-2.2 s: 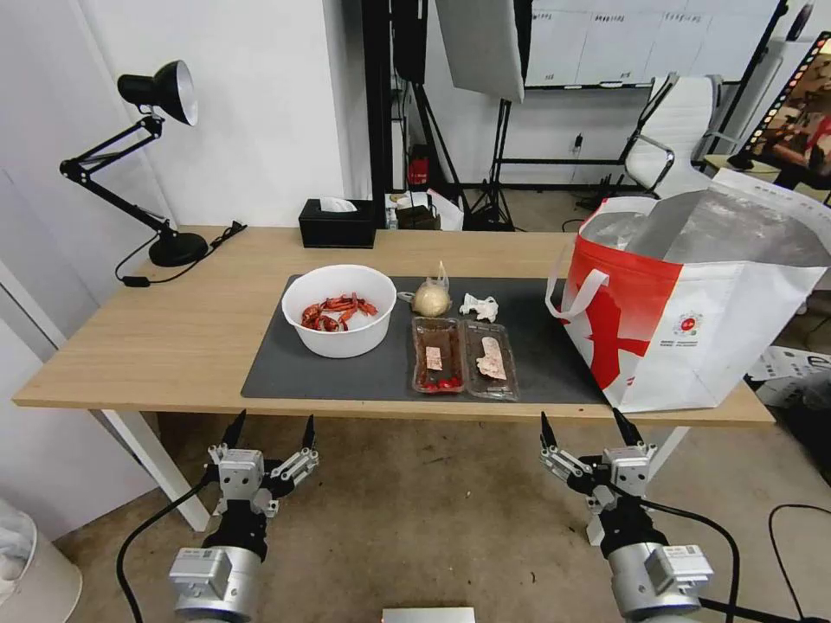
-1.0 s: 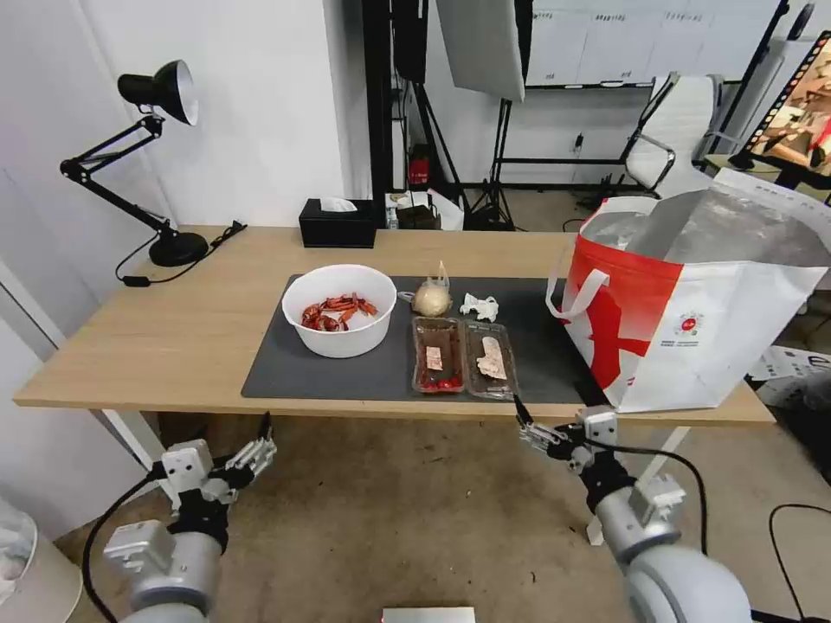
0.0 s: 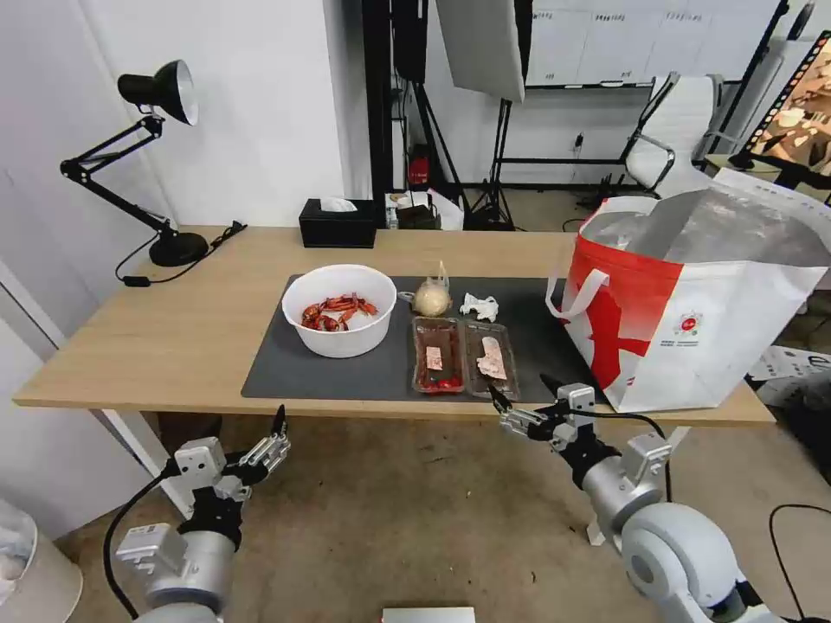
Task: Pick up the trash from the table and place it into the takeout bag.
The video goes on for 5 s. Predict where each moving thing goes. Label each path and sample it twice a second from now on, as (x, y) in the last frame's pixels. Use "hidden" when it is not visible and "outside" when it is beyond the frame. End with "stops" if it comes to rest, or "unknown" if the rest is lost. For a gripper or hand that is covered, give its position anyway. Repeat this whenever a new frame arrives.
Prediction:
clear plastic clamshell container: (464, 358) (464, 358) (464, 358) (464, 358) (464, 358) (464, 358) (464, 357) (465, 357) (463, 350) (452, 350) (439, 351)
robot's right gripper: (525, 389) (495, 389) (469, 395) (472, 388) (481, 386) (480, 385) (479, 384) (484, 380) (489, 367) (461, 325) (437, 340)

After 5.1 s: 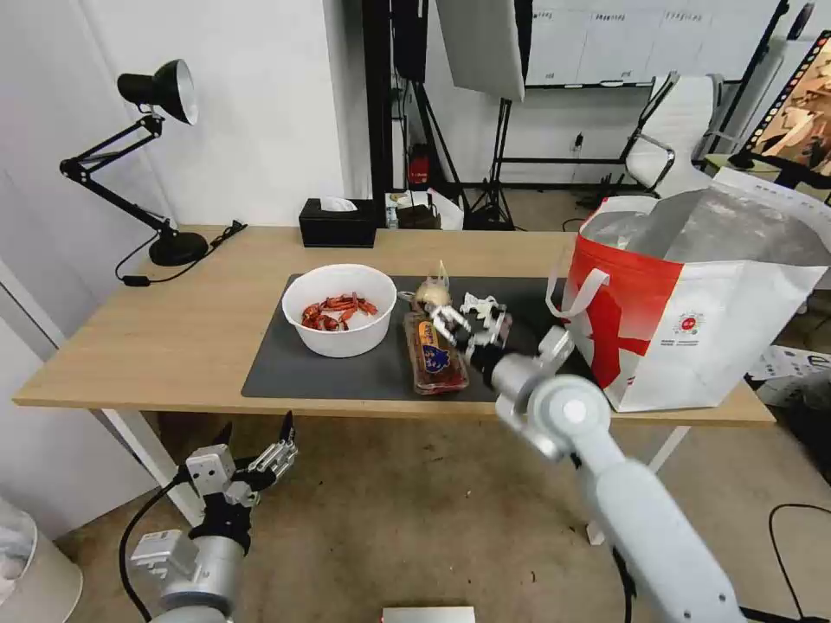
clear plastic clamshell container: (436, 352) (436, 353) (436, 353) (436, 353) (436, 353) (436, 353) (435, 353) (434, 353) (429, 331) (419, 276) (487, 184)
robot's left gripper: (256, 430) (264, 414) (317, 400) (347, 355) (389, 358) (405, 369) (417, 363) (421, 367) (419, 365) (418, 329) (437, 197)
robot's right gripper: (439, 325) (436, 292) (435, 320) (435, 329) (439, 328) (441, 328) (449, 330) (449, 331) (448, 331) (513, 293) (500, 376)

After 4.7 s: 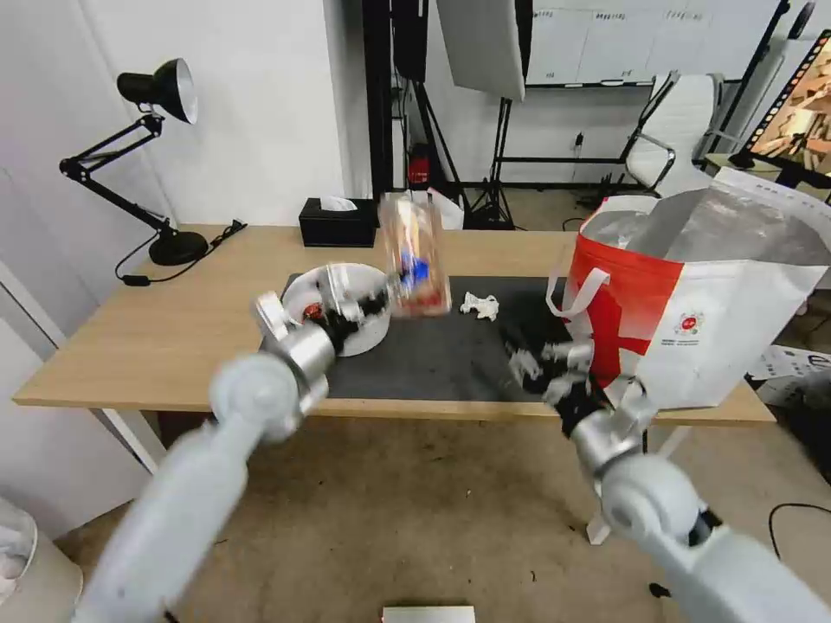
clear plastic clamshell container: (414, 254) (536, 136) (696, 164) (699, 225) hidden hidden hidden hidden hidden hidden hidden
robot's left gripper: (397, 274) (524, 155) (655, 192) (665, 202) (568, 202) (373, 280) (325, 394) (323, 414) (321, 418) stops
robot's right gripper: (519, 338) (496, 380) (493, 392) (491, 396) (496, 383) (521, 366) (539, 394) (537, 421) (537, 431) (500, 369) (475, 285)

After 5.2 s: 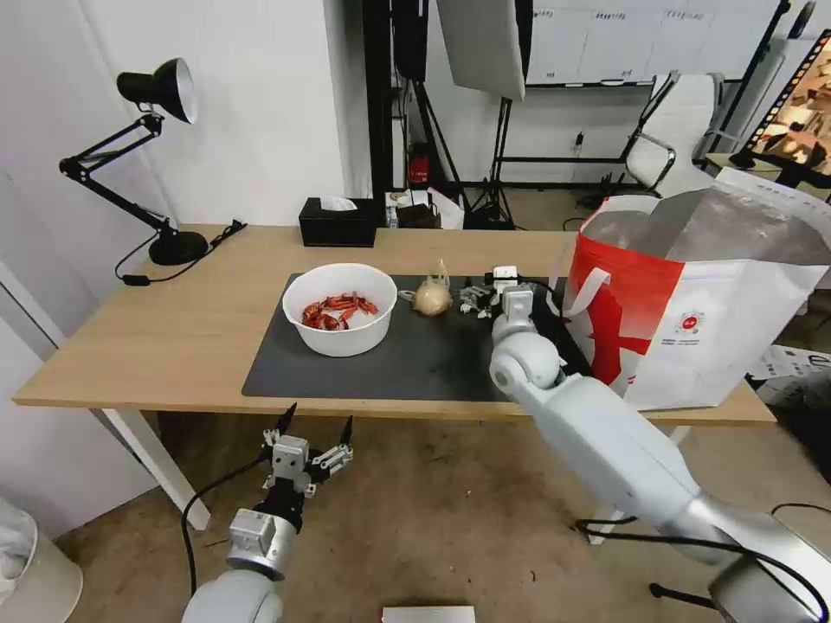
crumpled white tissue: (479, 306) (479, 306) (480, 306) (481, 303) (484, 274) (486, 235) hidden hidden hidden hidden hidden
robot's right gripper: (496, 281) (496, 295) (485, 301) (487, 307) (481, 283) (545, 193) (666, 189) (651, 192) (524, 276) (531, 393) (530, 424)

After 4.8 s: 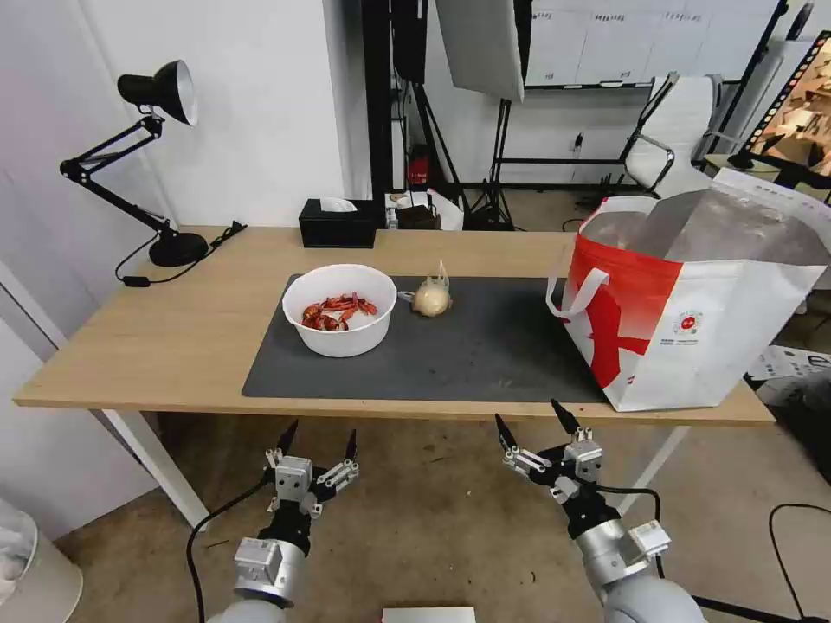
plastic-wrapped round bun: (431, 297) (431, 297) (431, 297) (431, 297) (431, 297) (432, 296) (464, 268) (541, 206) (588, 169) hidden hidden
robot's right gripper: (532, 420) (528, 429) (497, 357) (464, 263) (439, 280) (435, 297) (433, 295) (483, 240) (647, 183) (658, 216) (655, 221)

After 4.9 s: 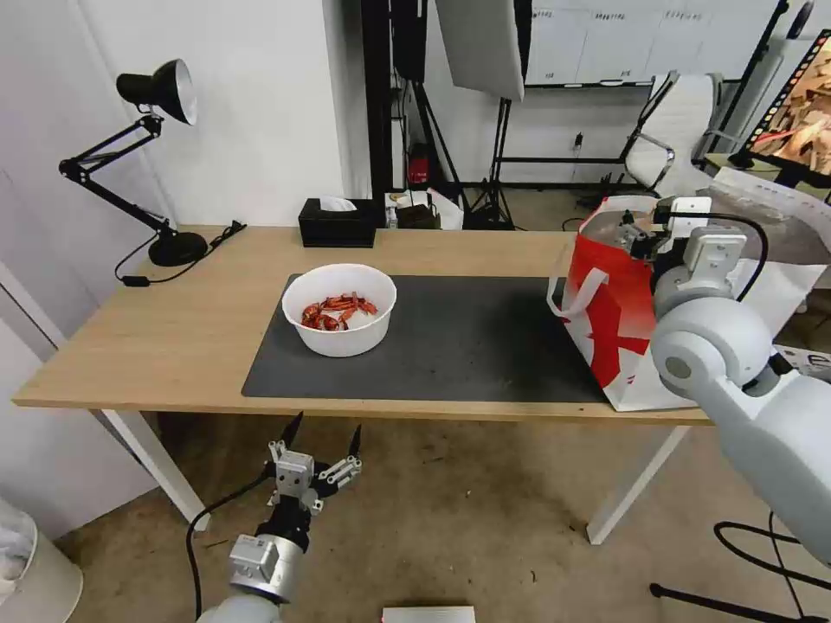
robot's left gripper: (326, 431) (326, 431) (326, 429) (314, 426) (310, 431) (313, 434) (267, 395) (255, 348) (253, 305) (290, 300) (294, 307)
robot's right gripper: (657, 219) (646, 228) (646, 204) (588, 305) (581, 431) (569, 436) stops

